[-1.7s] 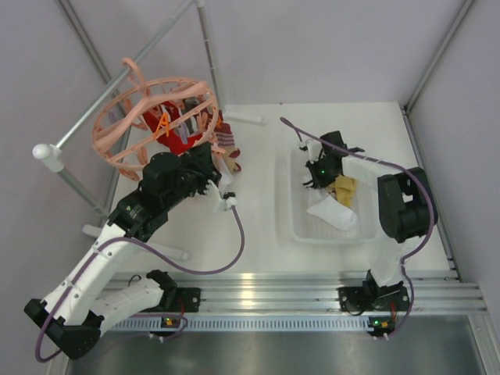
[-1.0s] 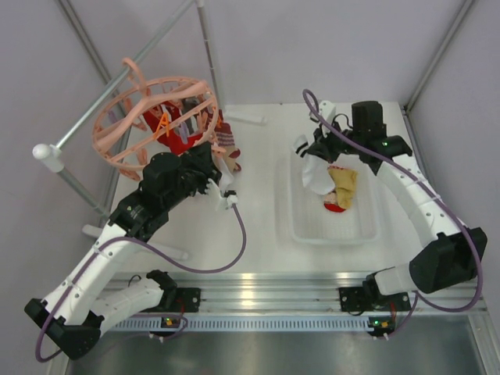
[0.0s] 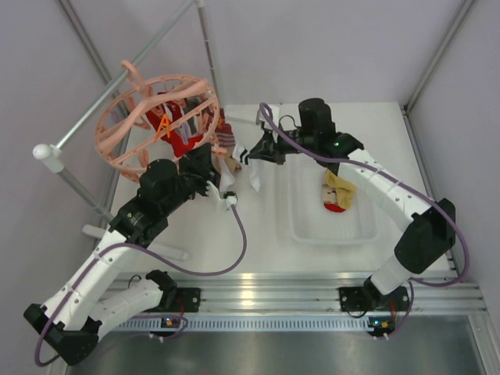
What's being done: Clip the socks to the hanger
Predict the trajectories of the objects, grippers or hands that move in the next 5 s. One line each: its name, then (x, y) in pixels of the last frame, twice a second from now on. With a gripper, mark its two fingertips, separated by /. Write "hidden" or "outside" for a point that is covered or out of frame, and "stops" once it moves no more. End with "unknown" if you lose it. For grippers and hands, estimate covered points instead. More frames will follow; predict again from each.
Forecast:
pink round clip hanger: (157, 123) (156, 124) (156, 125) (156, 125) (154, 126) (149, 129) (146, 130) stops
white sock with black stripes: (250, 166) (245, 168) (243, 168) (243, 168) (243, 168) (243, 166) (243, 162) (231, 159) (223, 162) (220, 167) (220, 168)
robot's left gripper: (210, 147)/(209, 149) (211, 148)/(210, 150) (212, 148)/(211, 150) (212, 148)/(211, 150) (212, 149)/(211, 153) (216, 146)/(212, 162) (203, 156)/(205, 174) (197, 159)/(200, 175) (195, 160)/(199, 176) stops
robot's right gripper: (249, 155)/(249, 154) (242, 157)/(242, 156) (239, 157)/(239, 156) (235, 157)/(235, 156) (232, 154)/(233, 153) (232, 155)/(232, 154) (234, 144)/(234, 143) (232, 144)/(234, 134) (225, 159)/(226, 145) (206, 157)/(205, 142) (195, 160)/(196, 143)

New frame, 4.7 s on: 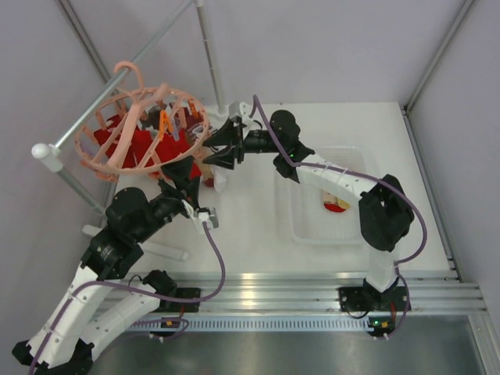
pink round clip hanger: (142, 130) (143, 130) (144, 131) (150, 136) (149, 138) (149, 139) (150, 138) (151, 138) (150, 137) (150, 134) (152, 127)
robot's left gripper: (194, 158)/(200, 176) (193, 158)/(200, 176) (195, 157)/(201, 173) (200, 158)/(204, 171) (201, 161)/(198, 177) (208, 159)/(201, 171) (210, 159)/(202, 171) (211, 160)/(203, 172) (212, 156)/(204, 167) (213, 152)/(206, 162) (210, 153)/(207, 157)
robot's right gripper: (202, 160)/(202, 145) (193, 160)/(195, 144) (196, 158)/(196, 154) (201, 164)/(200, 160) (207, 170)/(207, 166) (208, 168)/(208, 164) (208, 168)/(208, 164) (207, 168)/(207, 164) (207, 165)/(208, 162) stops

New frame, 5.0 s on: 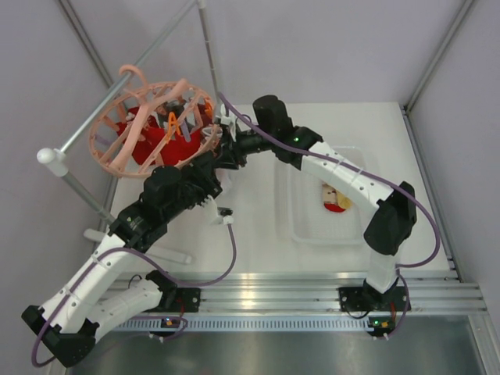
mustard yellow sock: (341, 186) (341, 186) (341, 186) (340, 186) (339, 185) (337, 180) (329, 189) (324, 205) (323, 207) (315, 203) (316, 201)
robot's right gripper: (209, 166)/(209, 160) (217, 168)/(217, 153) (249, 155)/(252, 141) (313, 175)/(324, 163) (344, 186)/(352, 179) (343, 179)/(344, 178) (335, 180)/(335, 179) (335, 188)/(337, 180) (328, 203)/(334, 200) (313, 200)/(317, 198) (311, 186)/(312, 185)

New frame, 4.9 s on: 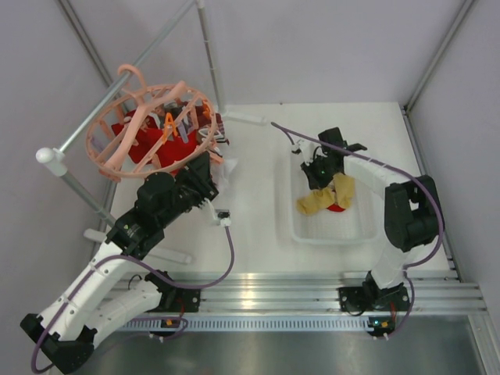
mustard yellow sock: (316, 201) (315, 203) (314, 202) (308, 202) (308, 204) (308, 204) (309, 196) (291, 167) (259, 157) (239, 168) (238, 175)
robot's right gripper: (310, 188)/(311, 187) (315, 203)/(322, 200) (318, 203)/(318, 203) (309, 192)/(310, 189) (309, 200)/(316, 189) (307, 200)/(314, 191) (310, 197)/(310, 197) (300, 152)/(300, 151) (248, 157)/(248, 156) (237, 163)/(237, 163) (237, 165)/(237, 165)

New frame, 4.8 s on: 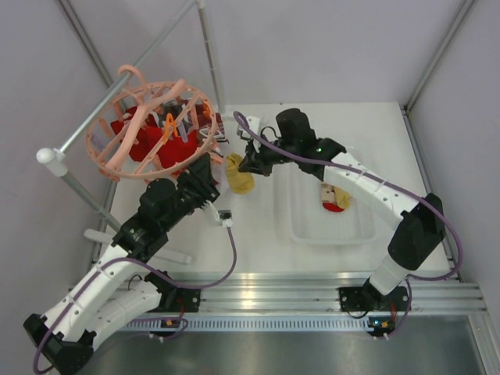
mustard yellow sock: (239, 174) (238, 175) (237, 174) (237, 173) (238, 174) (238, 175) (236, 175) (234, 174) (234, 173) (234, 166) (231, 162)
robot's left gripper: (209, 156)/(207, 158) (210, 157)/(208, 159) (211, 158)/(209, 161) (212, 160)/(210, 163) (213, 161)/(211, 164) (213, 162)/(211, 164) (214, 162)/(212, 165) (214, 163)/(212, 165) (216, 163)/(212, 168) (225, 169)/(215, 182) (214, 179)/(209, 192)
robot's right gripper: (238, 169)/(239, 168) (236, 169)/(236, 169) (239, 174)/(239, 173) (236, 168)/(236, 167) (235, 168)/(235, 167) (237, 170)/(237, 170) (235, 169)/(235, 168) (231, 168)/(231, 167) (231, 167)/(231, 167) (232, 157)/(233, 156) (234, 159)/(240, 144)

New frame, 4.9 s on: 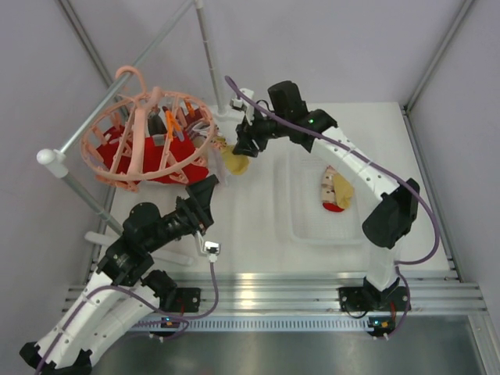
pink round clip hanger: (148, 135) (144, 134) (143, 133) (139, 131) (137, 131) (138, 131) (141, 130) (145, 130) (147, 136) (149, 136) (151, 138)
white sock with black stripes: (222, 162) (216, 163) (216, 172) (216, 176) (213, 180) (211, 182) (213, 178) (215, 167) (215, 163) (218, 164) (219, 166)
mustard yellow sock: (234, 159) (223, 170) (200, 179) (204, 179) (198, 177) (194, 180) (199, 180) (203, 171) (210, 173) (221, 170) (226, 166)
robot's left gripper: (217, 178)/(211, 190) (207, 186)/(205, 199) (194, 196)/(195, 208) (189, 199)/(190, 210) (187, 200)/(189, 211) (184, 201)/(186, 213) (183, 202)/(183, 214) (187, 191)/(183, 201) (198, 177)/(192, 187) (206, 169)/(200, 179) (208, 163)/(201, 173)
robot's right gripper: (233, 151)/(238, 140) (229, 167)/(229, 153) (195, 181)/(194, 167) (183, 182)/(184, 167) (177, 183)/(180, 167) (166, 191)/(171, 173) (168, 181)/(169, 180) (197, 167)/(197, 166) (207, 168)/(207, 167) (210, 170)/(210, 169) (211, 170)/(211, 169)

